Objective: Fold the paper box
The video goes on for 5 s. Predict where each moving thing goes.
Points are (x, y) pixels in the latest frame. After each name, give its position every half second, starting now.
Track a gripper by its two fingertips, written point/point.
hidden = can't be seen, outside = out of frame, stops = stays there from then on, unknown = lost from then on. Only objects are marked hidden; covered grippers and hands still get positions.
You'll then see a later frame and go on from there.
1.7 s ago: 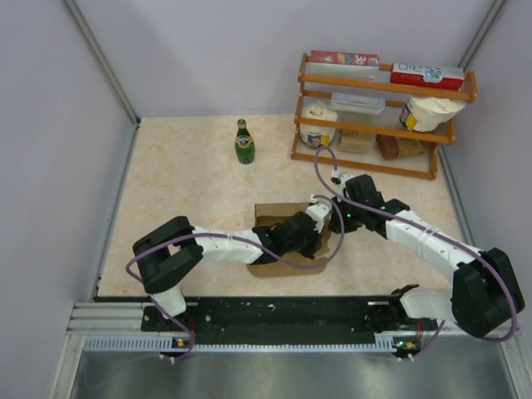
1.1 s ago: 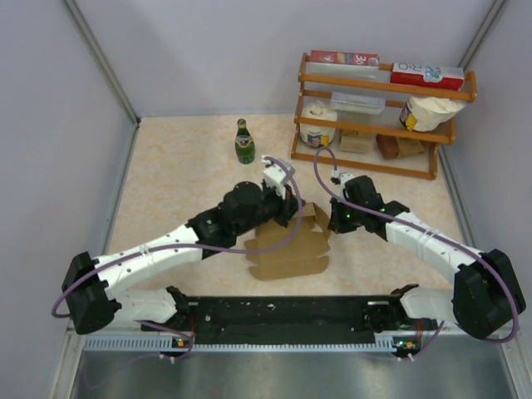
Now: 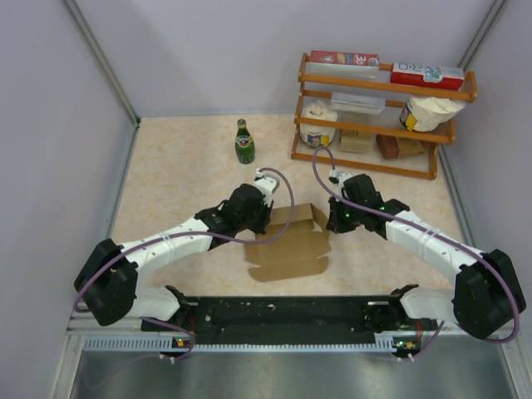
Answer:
robot's left gripper: (269, 220)/(269, 220) (269, 218)/(269, 218) (260, 209)/(260, 209) (257, 216)/(257, 216) stops
robot's right gripper: (327, 227)/(327, 227) (323, 228)/(323, 228) (323, 230)/(323, 230) (322, 229)/(322, 229) (315, 229)/(315, 229) (307, 230)/(311, 229) (302, 227)/(309, 225) (313, 214)/(321, 213) (319, 212)/(320, 212) (310, 221)/(311, 221) (305, 227)/(309, 225)

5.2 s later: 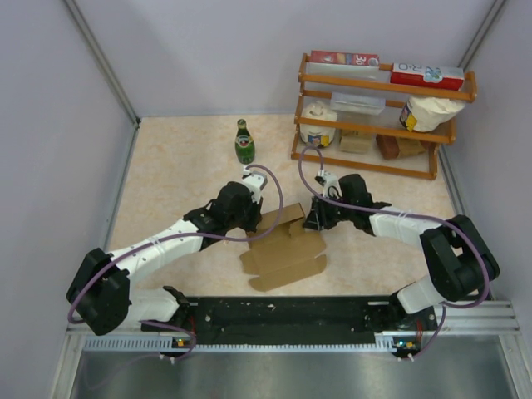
brown cardboard box: (283, 245) (283, 244) (283, 244) (281, 243) (281, 243) (281, 243) (283, 242) (290, 242) stops
robot's left gripper: (261, 218)/(261, 218) (261, 219)/(261, 219) (263, 220)/(263, 220) (267, 216)/(267, 216) (268, 213)/(268, 213) (267, 210)/(267, 210) (267, 208)/(267, 208) (269, 209)/(269, 209) (272, 208)/(272, 208) (275, 209)/(275, 209) (276, 215)/(276, 215)
robot's right gripper: (302, 225)/(307, 223) (297, 226)/(303, 221) (294, 225)/(300, 219) (291, 223)/(297, 217) (288, 223)/(296, 215) (286, 222)/(294, 213) (284, 217)/(289, 211) (282, 210)/(285, 207) (282, 207)/(283, 206) (281, 206)/(282, 206) (279, 212)/(286, 206)

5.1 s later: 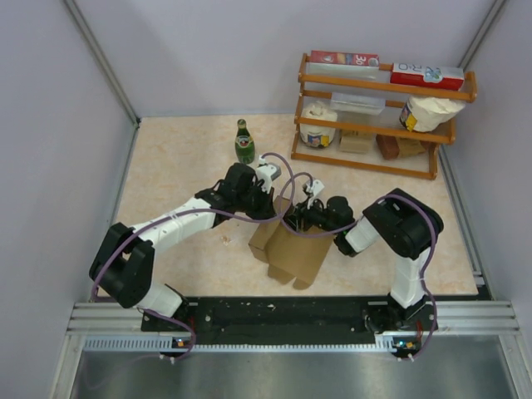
brown cardboard box: (292, 243) (292, 244) (292, 244) (292, 244) (292, 244) (292, 244) (292, 244) (292, 245) (294, 246) (297, 242) (300, 232)
robot's left gripper: (275, 215)/(275, 215) (274, 216)/(274, 216) (273, 215)/(273, 215) (271, 214)/(271, 214) (278, 212)/(291, 223) (272, 211)/(287, 225) (273, 214)/(281, 224) (272, 214)/(277, 221) (272, 215)/(273, 216) (264, 215)/(264, 215) (270, 220)/(270, 220)
robot's right gripper: (281, 216)/(288, 209) (292, 213)/(301, 206) (315, 201)/(339, 197) (331, 210)/(356, 210) (341, 214)/(365, 217) (350, 202)/(373, 208) (351, 203)/(373, 210) (352, 203)/(374, 209) (352, 203)/(374, 209) (354, 194)/(377, 198) (340, 213)/(361, 220)

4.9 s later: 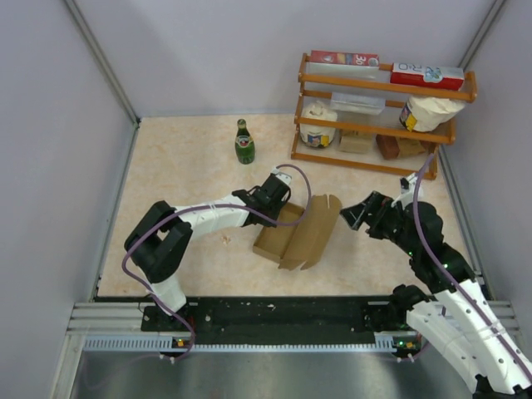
robot's left gripper: (269, 219)/(269, 219) (273, 220)/(273, 220) (275, 220)/(275, 220) (279, 223)/(280, 223) (273, 218)/(285, 223) (272, 203)/(287, 209) (224, 201)/(251, 204) (206, 237)/(234, 234) (217, 238)/(239, 235) (221, 236)/(234, 234) (226, 236)/(233, 235)
robot's right gripper: (342, 210)/(364, 216) (332, 228)/(346, 236) (328, 229)/(332, 231) (325, 227)/(326, 227) (328, 227)/(328, 227) (328, 227)/(328, 227) (330, 218)/(330, 218) (331, 224)/(331, 224) stops

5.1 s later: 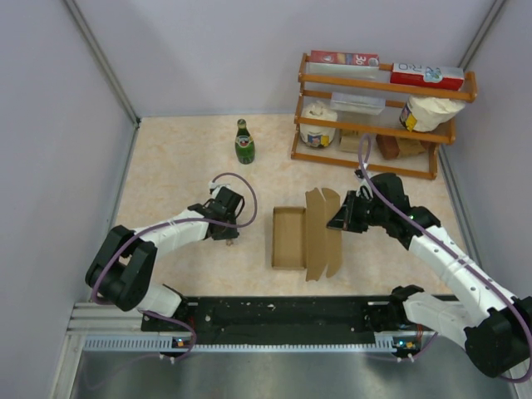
brown cardboard box: (307, 235) (306, 234) (305, 235) (304, 236) (309, 238) (314, 221) (317, 227) (317, 228) (314, 229) (313, 235) (314, 236)
small clear plastic packet: (230, 241) (235, 234) (253, 219) (291, 217) (284, 237) (292, 227) hidden (309, 232) (305, 234) (304, 243) (304, 244)
robot's left gripper: (226, 236)/(233, 235) (231, 224)/(236, 223) (240, 205)/(244, 205) (281, 212)/(287, 213) (259, 200)/(276, 202) (230, 195)/(248, 197) (233, 209)/(246, 212) (239, 202)/(257, 209) (255, 206)/(269, 223) (266, 201)/(279, 223) (276, 205)/(283, 218)
robot's right gripper: (328, 224)/(328, 224) (327, 223)/(327, 223) (327, 224)/(327, 224) (327, 225)/(327, 225) (328, 226)/(328, 226) (327, 200)/(327, 200) (317, 208)/(317, 208) (319, 205)/(319, 205) (313, 207)/(313, 207) (311, 214)/(311, 214) (311, 215)/(311, 215)

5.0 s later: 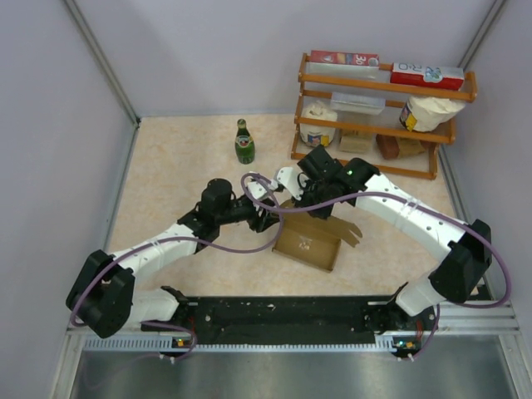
brown cardboard box: (314, 236) (316, 238) (316, 238) (316, 238) (316, 238) (313, 236) (307, 233) (303, 231) stops
robot's left gripper: (276, 205)/(283, 218) (279, 207)/(283, 216) (278, 203)/(285, 217) (285, 207)/(286, 210) (286, 210)/(286, 210) (282, 213)/(282, 213) (277, 209)/(277, 209) (273, 208)/(273, 208) stops
robot's right gripper: (311, 215)/(311, 215) (314, 216)/(314, 216) (314, 216)/(314, 216) (314, 216)/(314, 216) (314, 217)/(315, 214) (319, 196)/(334, 182) (342, 230)/(361, 224) (339, 229)/(354, 226) (334, 226)/(344, 225) (334, 220)/(338, 220) (331, 223)/(334, 222)

